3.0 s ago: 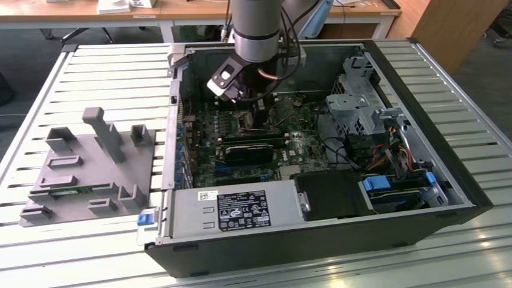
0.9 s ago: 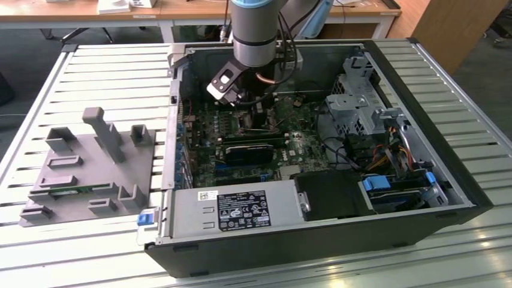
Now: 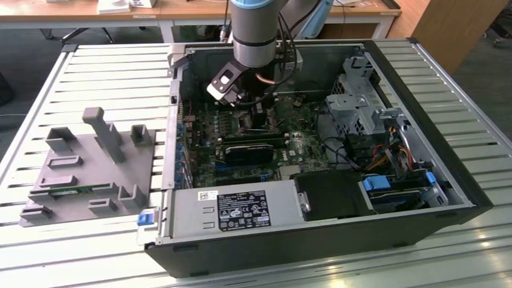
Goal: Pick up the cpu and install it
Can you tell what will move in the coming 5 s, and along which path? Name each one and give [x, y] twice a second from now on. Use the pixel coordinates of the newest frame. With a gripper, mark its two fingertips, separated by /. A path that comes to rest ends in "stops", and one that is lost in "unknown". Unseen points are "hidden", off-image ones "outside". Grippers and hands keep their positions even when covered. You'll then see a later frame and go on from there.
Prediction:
gripper: [256, 136]/[253, 122] [256, 137]/[253, 121] [256, 137]/[253, 121] [256, 135]/[253, 119] [256, 133]/[253, 121] [255, 128]/[254, 124] [254, 126]/[254, 125] stops

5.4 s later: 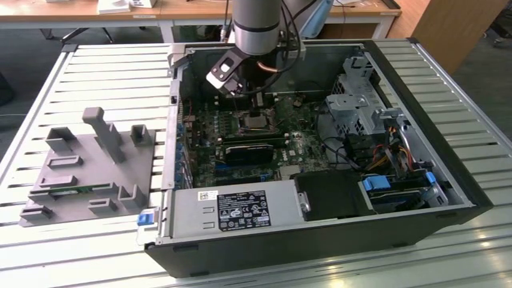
gripper: [254, 122]/[254, 122] [254, 122]/[254, 122] [255, 120]/[254, 120] [255, 117]/[255, 117] [255, 112]/[255, 112] [255, 109]/[255, 109] [255, 110]/[255, 110] [256, 111]/[256, 111] [259, 111]/[259, 111] stops

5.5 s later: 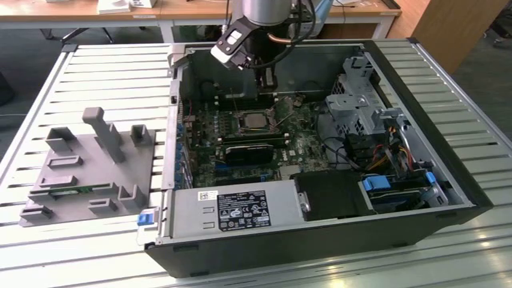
gripper: [261, 108]/[261, 107] [262, 107]/[262, 107] [263, 108]/[263, 107] [263, 108]/[263, 107] [264, 108]/[264, 107] [266, 108]/[266, 107] [269, 107]/[269, 107] [272, 107]/[272, 107] [275, 107]/[275, 107] stops

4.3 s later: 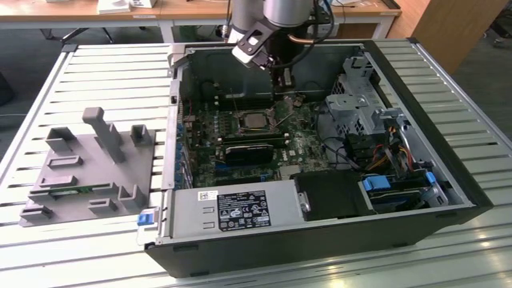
gripper: [276, 107]/[276, 107] [278, 107]/[278, 107] [279, 108]/[278, 107] [279, 108]/[279, 108] [280, 108]/[280, 108] [282, 108]/[282, 108] [285, 109]/[285, 108] [286, 108]/[286, 108] stops

